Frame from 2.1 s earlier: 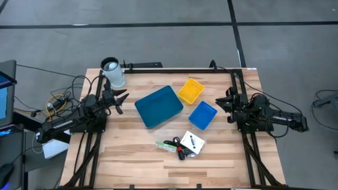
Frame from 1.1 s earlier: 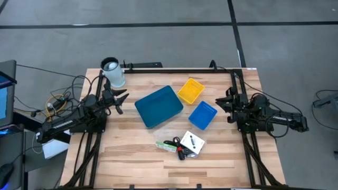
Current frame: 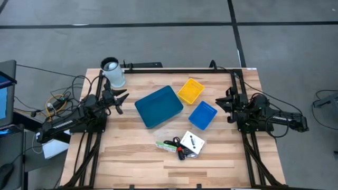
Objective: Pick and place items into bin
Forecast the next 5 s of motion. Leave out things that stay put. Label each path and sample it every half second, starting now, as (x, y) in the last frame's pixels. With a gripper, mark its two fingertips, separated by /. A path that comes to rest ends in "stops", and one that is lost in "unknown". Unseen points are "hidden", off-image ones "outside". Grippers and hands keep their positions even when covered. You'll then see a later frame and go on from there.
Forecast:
robot's right gripper: (216, 101)/(216, 100) (219, 99)/(219, 97) (246, 90)/(246, 88) (246, 97)/(247, 94) (224, 101)/(224, 99) (222, 114)/(222, 112) (217, 126)/(216, 125) (217, 132)/(217, 132) (216, 137)/(217, 137) (216, 138)/(217, 137) (213, 141)/(214, 140)

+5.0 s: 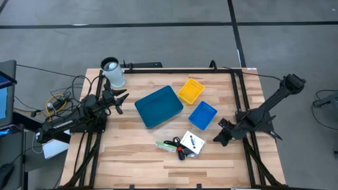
robot's right gripper: (213, 141)/(214, 140) (210, 142)/(212, 140) (207, 142)/(209, 140) (204, 143)/(207, 141) (202, 142)/(204, 140) (201, 142)/(203, 140) (201, 142)/(203, 140) (202, 142)/(204, 140) (202, 142)/(204, 140) stops

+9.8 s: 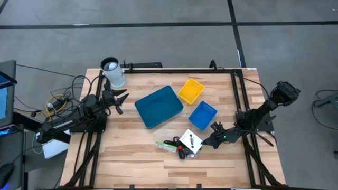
white flat product box: (191, 141) (192, 141) (192, 141) (192, 141) (192, 138) (192, 132) (191, 126) (184, 113) (178, 100) (184, 94) (189, 89)
robot's right gripper: (201, 143)/(202, 143) (201, 143)/(202, 143) (201, 143)/(202, 143) (201, 143)/(202, 143) (203, 142)/(203, 141) (203, 138)/(203, 137) (201, 130)/(201, 129) (195, 117)/(195, 115) (188, 104)/(189, 103) (191, 91)/(192, 90) (199, 88)/(200, 87)

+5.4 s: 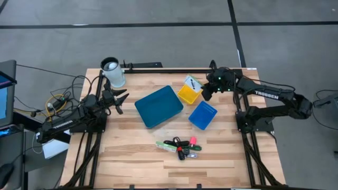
robot's right gripper: (201, 87)/(202, 86) (200, 90)/(201, 88) (200, 90)/(201, 88) (201, 87)/(202, 86) (199, 90)/(200, 88) (196, 91)/(198, 90) (198, 90)/(199, 89) (198, 91)/(200, 89) (197, 92)/(200, 88) (200, 88)/(202, 85) (195, 106)/(196, 101)

